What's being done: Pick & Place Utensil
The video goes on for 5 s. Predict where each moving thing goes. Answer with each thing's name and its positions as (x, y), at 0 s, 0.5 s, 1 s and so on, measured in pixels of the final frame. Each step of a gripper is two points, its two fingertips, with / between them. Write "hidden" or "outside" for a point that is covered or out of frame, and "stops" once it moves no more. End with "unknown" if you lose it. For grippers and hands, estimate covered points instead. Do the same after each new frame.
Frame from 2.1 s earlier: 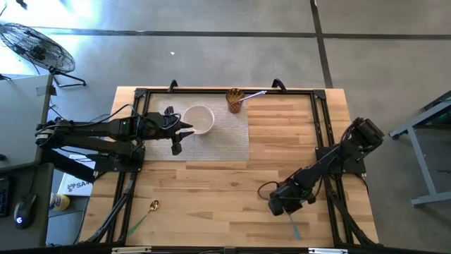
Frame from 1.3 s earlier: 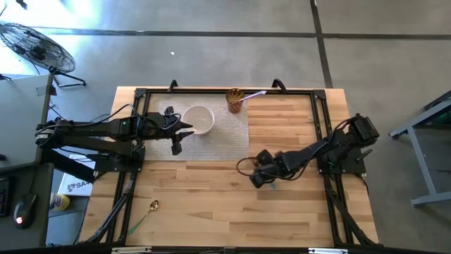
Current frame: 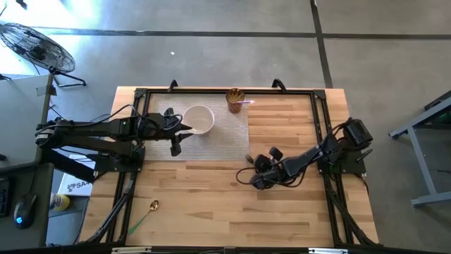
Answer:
fork with blue handle: (259, 169) (257, 169) (255, 168) (244, 160) (225, 141) (212, 127) (205, 121) stops
robot's left gripper: (192, 129)/(193, 134) (192, 129)/(193, 134) (192, 129)/(193, 134) (190, 132)/(190, 136) (186, 131)/(187, 136) (185, 135)/(185, 140) stops
robot's right gripper: (255, 166)/(256, 164) (254, 166)/(255, 164) (253, 165)/(253, 164) (240, 158)/(240, 158) (220, 137)/(220, 137) (199, 122)/(199, 122) (200, 119)/(200, 119) (198, 119)/(199, 118) stops

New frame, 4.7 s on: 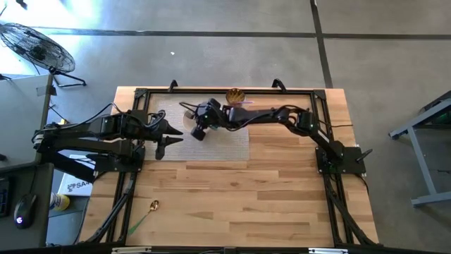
robot's left gripper: (183, 134)/(183, 139) (183, 134)/(183, 139) (183, 135)/(183, 140) (182, 136)/(182, 141) (184, 137)/(184, 141) (186, 165)/(185, 169) (171, 184)/(170, 189) (169, 194)/(168, 199) (158, 201)/(159, 205) (145, 205)/(147, 209) (146, 210)/(149, 212)
robot's right gripper: (195, 118)/(195, 118) (195, 117)/(196, 116) (195, 116)/(196, 115) (209, 140)/(209, 140) (219, 172)/(219, 172) (224, 173)/(224, 173) (234, 167)/(234, 167) (232, 161)/(232, 161) (230, 150)/(230, 150) (219, 148)/(219, 147) (215, 147)/(215, 146)

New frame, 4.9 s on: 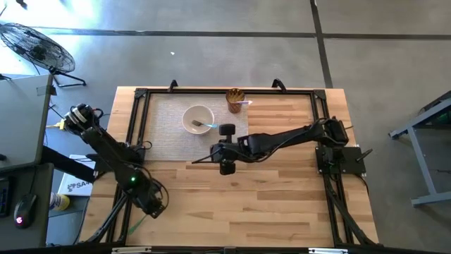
gold spoon with green handle: (144, 217) (146, 221) (147, 223) (147, 224) (149, 225) (149, 226) (149, 227) (149, 227) (149, 227) (149, 227) (149, 220)
robot's left gripper: (144, 208)/(148, 211) (143, 213)/(146, 216) (146, 213)/(148, 217) (155, 210)/(158, 214) (150, 218)/(152, 222) (147, 220)/(149, 224) (152, 212)/(155, 216) (155, 217)/(157, 222) (152, 222)/(154, 226) (150, 224)/(151, 227) (153, 213)/(153, 214)

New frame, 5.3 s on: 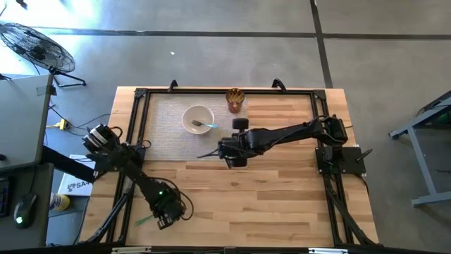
gold spoon with green handle: (154, 214) (172, 200) (180, 193) (191, 155) (195, 127) (196, 121) stops
robot's left gripper: (160, 208)/(160, 208) (180, 194)/(180, 194) (190, 185)/(190, 185) (193, 155)/(193, 155) (196, 122)/(196, 122) (197, 119)/(197, 119) stops
robot's right gripper: (233, 139)/(233, 139) (253, 139)/(253, 139) (260, 148)/(260, 148) (263, 153)/(263, 153) (263, 150)/(263, 150) (258, 151)/(258, 151) stops

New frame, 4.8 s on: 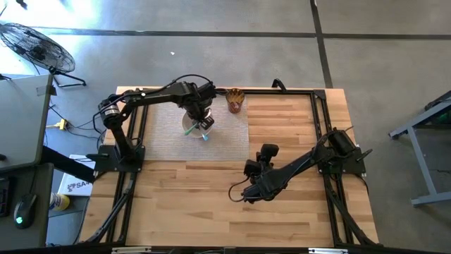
robot's left gripper: (200, 121)/(200, 121) (199, 118)/(199, 118) (199, 117)/(202, 119) (200, 110)/(202, 112) (202, 112)/(204, 115) (181, 126)/(183, 129) (170, 123)/(171, 127) (172, 125)/(172, 128) (177, 126)/(177, 129) stops
robot's right gripper: (258, 152)/(258, 152) (258, 152)/(258, 152) (258, 152)/(258, 152) (259, 154)/(259, 154) (255, 165)/(255, 165) (236, 171)/(236, 171) (223, 166)/(223, 166) (219, 164)/(219, 164) (229, 176)/(229, 176) (259, 152)/(259, 152) (272, 148)/(272, 148)

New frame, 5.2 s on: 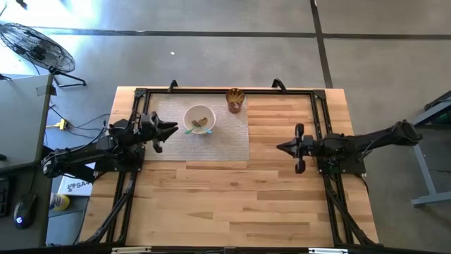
robot's left gripper: (178, 124)/(178, 128) (178, 124)/(179, 128) (178, 126)/(179, 130) (179, 132)/(179, 136) (181, 140)/(181, 145) (182, 141)/(182, 145) (182, 147)/(182, 147) stops
robot's right gripper: (276, 147)/(276, 147) (285, 147)/(285, 147) (284, 154)/(284, 154) stops

